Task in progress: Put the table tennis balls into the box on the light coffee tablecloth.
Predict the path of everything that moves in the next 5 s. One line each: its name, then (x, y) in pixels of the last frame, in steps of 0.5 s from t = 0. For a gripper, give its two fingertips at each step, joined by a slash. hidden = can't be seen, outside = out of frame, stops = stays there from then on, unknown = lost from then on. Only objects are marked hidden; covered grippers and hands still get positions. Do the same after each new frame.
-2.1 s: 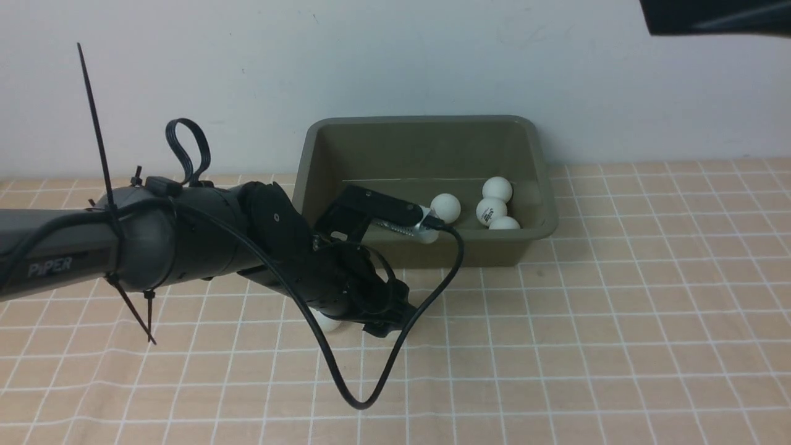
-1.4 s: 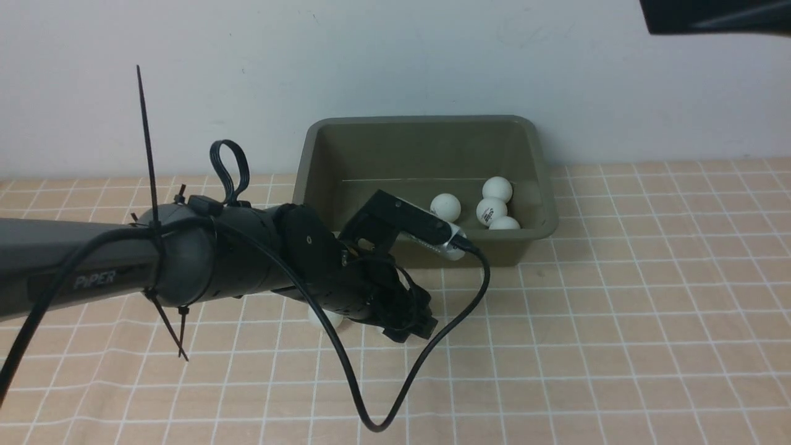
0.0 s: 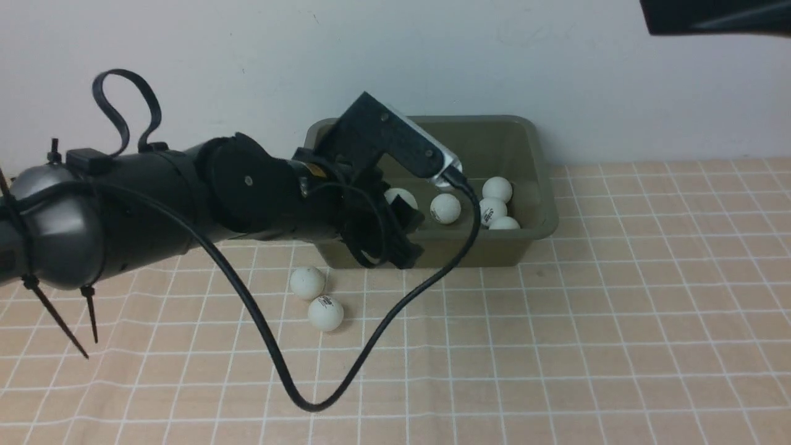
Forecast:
white table tennis ball: hidden (408, 201) (395, 227) (400, 241) (410, 240) (405, 240) (398, 240) hidden hidden (389, 240) (388, 240)
white table tennis ball: (445, 208) (459, 201) (460, 194) (440, 191) (425, 195) (422, 201) (429, 206) (439, 208) stops
white table tennis ball: (399, 203) hidden (397, 177) stops
robot's left gripper: (393, 203)/(416, 223) (379, 142)/(412, 170) (295, 136)/(320, 153) (278, 250)/(302, 261) (303, 298)/(328, 307) (311, 294)/(338, 315) (317, 294)/(343, 315) (315, 300)/(340, 321) (317, 303)/(337, 320) (323, 296)/(344, 312) (380, 176)/(399, 194)

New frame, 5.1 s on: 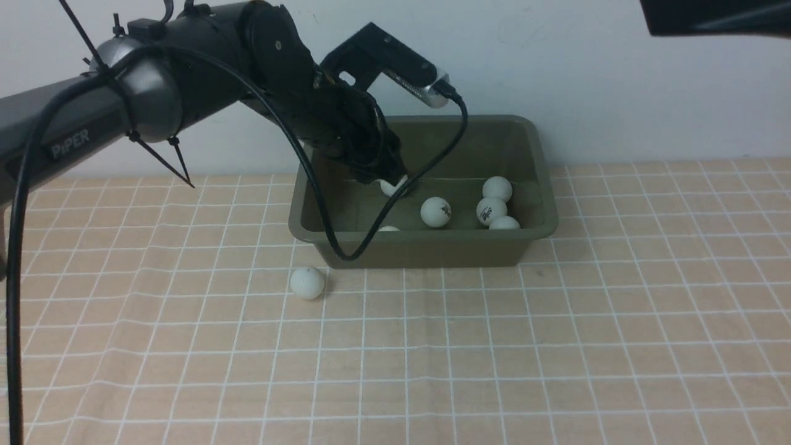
white table tennis ball: hidden (342, 204) (371, 207) (399, 209) (413, 226) (421, 230) (416, 226) stops
white table tennis ball: (308, 282) (308, 282) (308, 282) (308, 282) (308, 282) (308, 282) (308, 282) (274, 224) (294, 167) (338, 176) (347, 178)
robot's left gripper: (372, 153)/(392, 170) (316, 137)/(343, 159) (178, 135)/(204, 146) (223, 247)/(242, 264) (257, 248)/(280, 265) (287, 256)/(311, 276) (295, 272)/(308, 284) (244, 218)/(260, 230) (316, 136)/(330, 149) (289, 92)/(313, 110) outside
robot's right gripper: (651, 2)/outside (651, 2)/outside (650, 2)/outside (650, 2)/outside (650, 2)/outside (650, 2)/outside (650, 2)/outside (649, 1)/outside (648, 0)/outside outside outside

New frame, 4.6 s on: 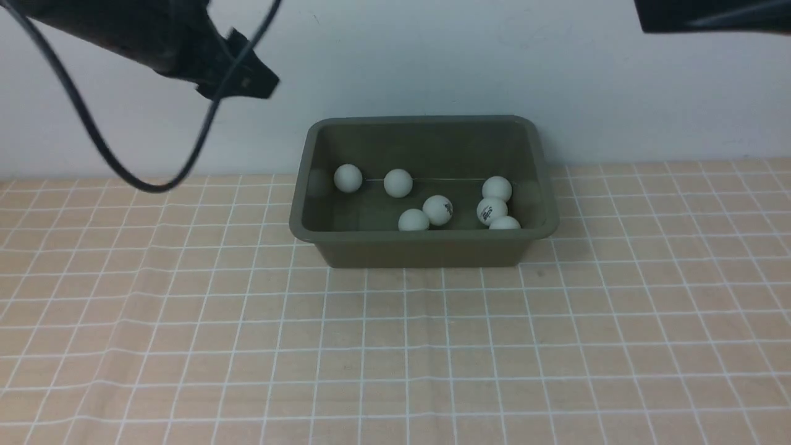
robot's left gripper: (246, 68)/(270, 85) outside outside outside outside outside outside outside outside outside outside
robot's right gripper: outside outside outside outside (777, 389)/outside (771, 430)/outside (755, 444)/outside outside outside stops

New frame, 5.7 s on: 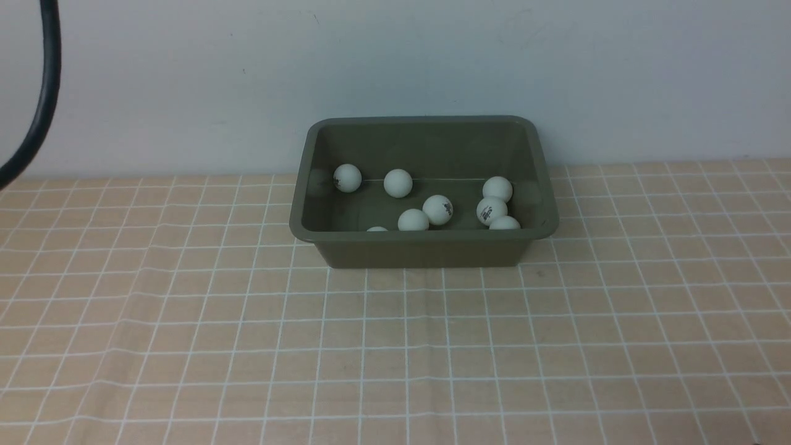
robot's left gripper: outside outside outside/(4, 307) (8, 410)/(52, 422) outside outside outside outside stops

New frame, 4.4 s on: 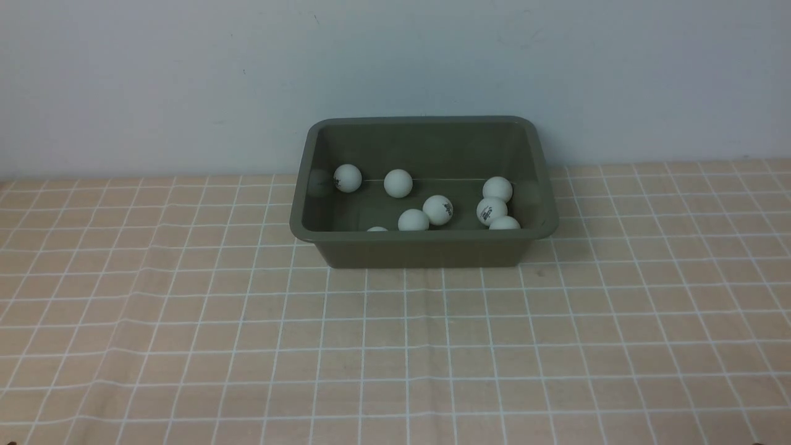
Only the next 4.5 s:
robot's right gripper: outside outside outside (783, 438)/outside stops

